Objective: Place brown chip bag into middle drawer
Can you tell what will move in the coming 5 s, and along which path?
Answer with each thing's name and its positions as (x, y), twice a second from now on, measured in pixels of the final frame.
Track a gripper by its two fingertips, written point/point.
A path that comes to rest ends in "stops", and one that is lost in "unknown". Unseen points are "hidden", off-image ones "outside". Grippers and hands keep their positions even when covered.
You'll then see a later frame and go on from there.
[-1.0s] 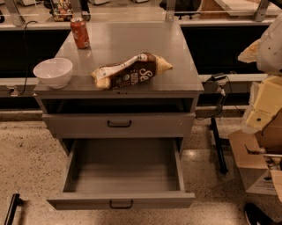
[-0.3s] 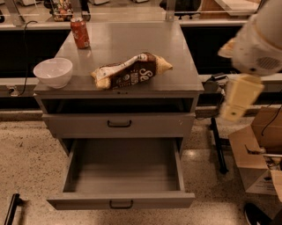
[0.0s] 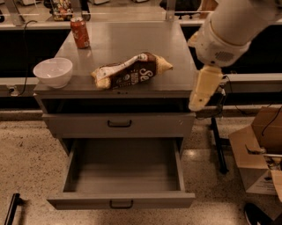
brown chip bag: (131, 72) (131, 72) (131, 72) (131, 72) (131, 73) (137, 66) (142, 76) (140, 94) (130, 115) (133, 125) (134, 137)
robot gripper with yellow fingers: (188, 44)/(194, 109) (159, 37)/(164, 97) (144, 35)/(147, 89) (143, 49)/(144, 81) (144, 61)/(144, 68) (146, 47)/(147, 52) (147, 49)/(149, 55) (142, 64)/(145, 70) (131, 84)/(134, 90) (138, 97)/(141, 103) (141, 113)/(143, 119)

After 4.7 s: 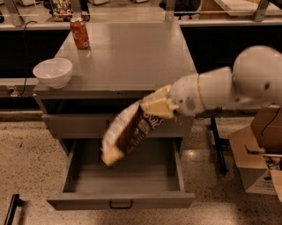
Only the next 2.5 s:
brown chip bag: (133, 128) (134, 141) (135, 154) (134, 165) (130, 170) (129, 173)
robot gripper with yellow fingers: (140, 102)/(143, 108) (141, 119)/(144, 125) (142, 136)/(144, 142) (141, 150)/(144, 156) (137, 155)/(140, 160) (136, 158)/(138, 163)

